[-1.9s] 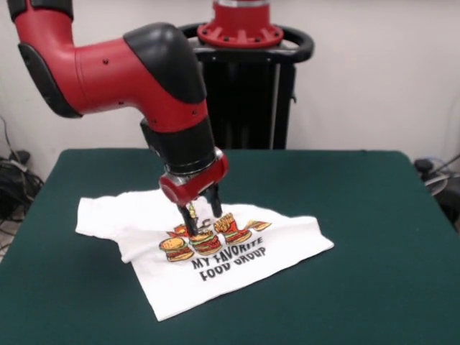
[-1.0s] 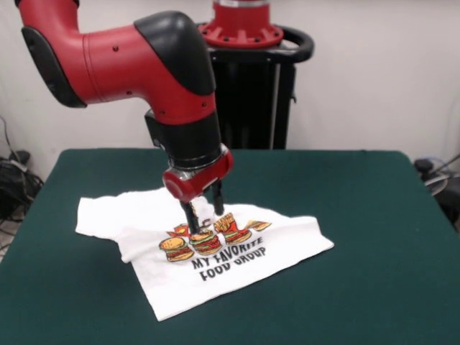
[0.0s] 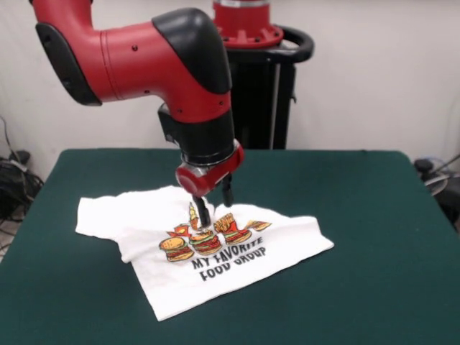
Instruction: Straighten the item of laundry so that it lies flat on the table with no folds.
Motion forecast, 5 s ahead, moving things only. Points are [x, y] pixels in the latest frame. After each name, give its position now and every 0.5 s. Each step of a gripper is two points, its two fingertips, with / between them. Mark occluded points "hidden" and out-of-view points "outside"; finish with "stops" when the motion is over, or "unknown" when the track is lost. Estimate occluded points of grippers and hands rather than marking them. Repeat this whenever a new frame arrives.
gripper: [229, 203]/[215, 217] [213, 197]/[199, 210] [202, 194]/[187, 207] [187, 193]/[170, 205] [191, 192]/[175, 205] [212, 195]/[197, 208] [217, 195]/[204, 208] [216, 193]/[203, 207] [213, 191]/[200, 205] [197, 191]/[197, 191] [197, 183]/[197, 183]

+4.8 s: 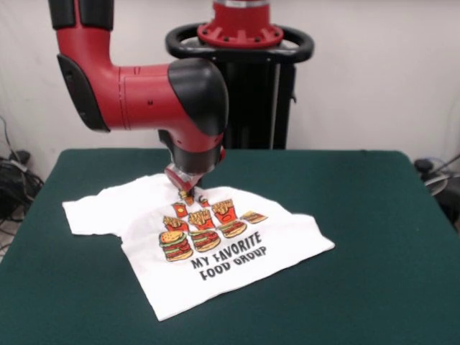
white T-shirt with fast-food print: [194, 238] [198, 231] [199, 227] [201, 226] [206, 223] stops
gripper: [197, 187]/[197, 187] [200, 176]/[200, 176] [202, 175]/[202, 175] [207, 173]/[207, 173] [214, 170]/[214, 170] [214, 170]/[214, 170] [217, 168]/[217, 168] [226, 156]/[213, 170] [227, 153]/[214, 167] [228, 154]/[215, 167] [233, 151]/[219, 166]

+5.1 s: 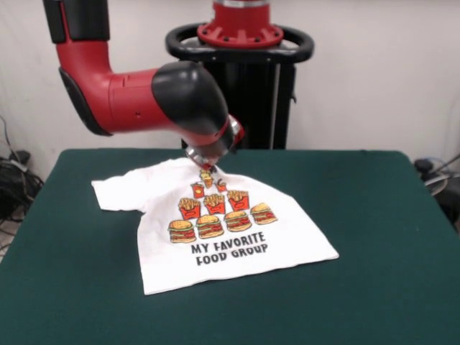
white T-shirt with fast-food print: [208, 221] [208, 221] [208, 221] [208, 221] [208, 221] [208, 222] [208, 222] [207, 223] [205, 224] [203, 227] [201, 232]
gripper: [234, 151]/[220, 165] [232, 159]/[218, 172] [224, 187]/[207, 200] [217, 216]/[198, 227] [227, 223]/[210, 235] [227, 227]/[211, 239] [218, 233]/[212, 238] [212, 238]/[212, 238] [211, 238]/[211, 238] [206, 242]/[206, 242] [205, 248]/[205, 248]

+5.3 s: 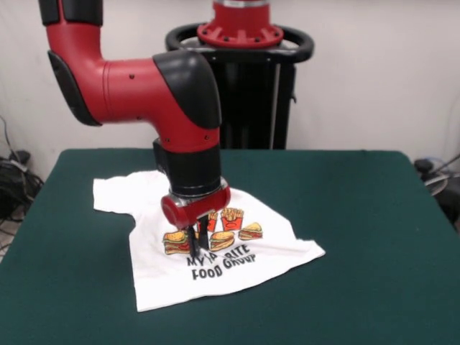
white T-shirt with fast-food print: [201, 234] [199, 235] [198, 237] [194, 239] [189, 243] [182, 247] [177, 250] [175, 252] [173, 255] stops
gripper: [205, 250]/[205, 250] [203, 251]/[203, 251] [196, 255]/[196, 255] [191, 258]/[191, 258] [178, 262]/[178, 262] [164, 266]/[164, 266] [152, 271]/[152, 271] [147, 275]/[147, 275] [142, 278]/[119, 287] [150, 272]/[128, 282] [168, 246]/[150, 255]

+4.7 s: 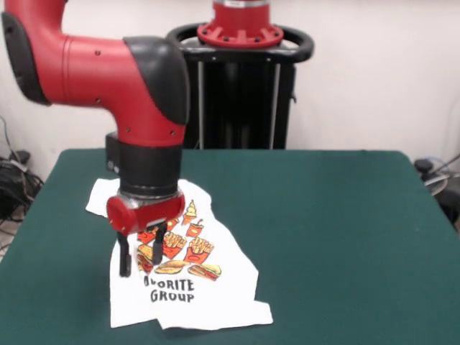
gripper: [158, 259]/[138, 269] [176, 237]/[158, 245] [189, 226]/[172, 234] [201, 218]/[182, 227] [230, 212]/[212, 223] [256, 208]/[239, 220] [268, 207]/[251, 219] [268, 206]/[252, 217] [243, 209]/[227, 218] [227, 218]/[210, 226] [225, 227]/[207, 235]

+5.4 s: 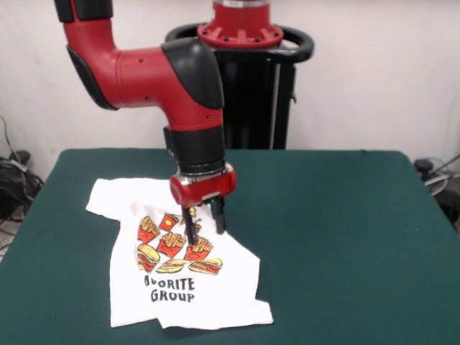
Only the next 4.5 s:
gripper: [221, 231]/[203, 239] [224, 233]/[205, 241] [235, 233]/[216, 241] [245, 226]/[226, 235] [252, 226]/[234, 235] [263, 224]/[247, 233] [255, 218]/[240, 227] [242, 217]/[227, 225] [235, 219]/[219, 226] [234, 221]/[218, 228]

